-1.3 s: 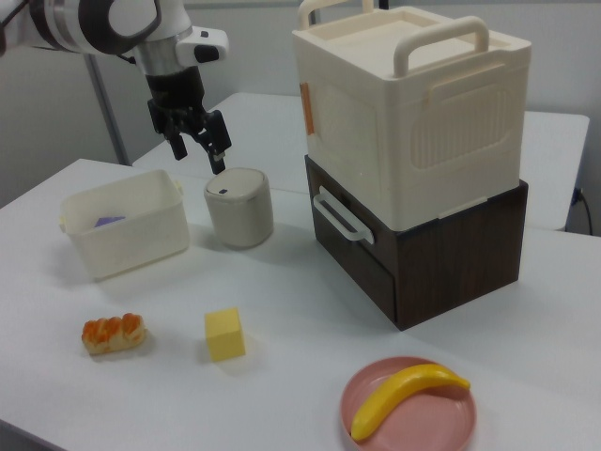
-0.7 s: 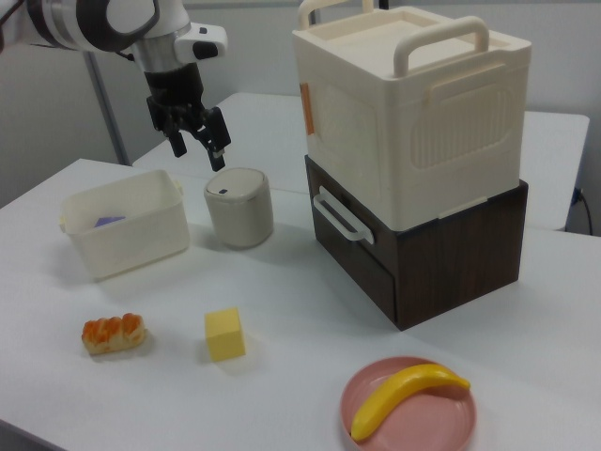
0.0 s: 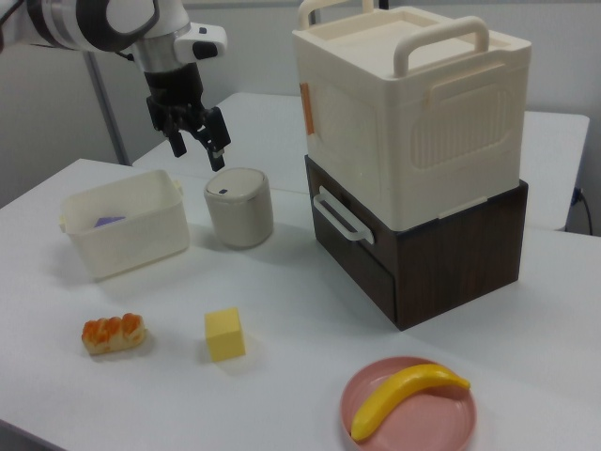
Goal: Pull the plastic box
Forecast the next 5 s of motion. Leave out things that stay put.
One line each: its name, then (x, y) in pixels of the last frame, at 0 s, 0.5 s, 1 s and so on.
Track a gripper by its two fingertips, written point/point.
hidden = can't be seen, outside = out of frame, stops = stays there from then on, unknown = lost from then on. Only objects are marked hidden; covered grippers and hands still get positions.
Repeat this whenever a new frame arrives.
white plastic box: (126, 225) (126, 225) (126, 225) (126, 225) (126, 225) (126, 225) (126, 225) (125, 226) (126, 227) (132, 233) (139, 239)
purple block: (113, 233) (113, 233) (113, 233) (113, 233) (113, 233) (113, 233) (112, 234) (112, 234) (112, 236) (118, 242) (124, 249)
gripper: (218, 168)/(183, 156) (217, 168)/(182, 156) (217, 168)/(182, 156) (215, 167)/(176, 158) (196, 169)/(149, 175) (158, 176)/(114, 186) (146, 197)/(104, 208) (146, 206)/(107, 220) (147, 221)/(108, 238) (147, 225)/(108, 243) (161, 233)/(122, 252)

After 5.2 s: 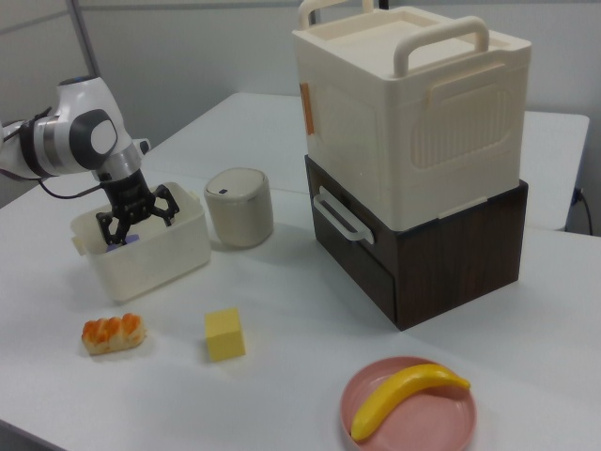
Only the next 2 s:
white plastic box: (142, 241) (151, 249) stops
purple block: (126, 252) (135, 260) stops
gripper: (171, 235)/(132, 255) (182, 235)/(142, 256) (178, 196)/(136, 210) (186, 175)/(150, 170) (225, 179)/(200, 162)

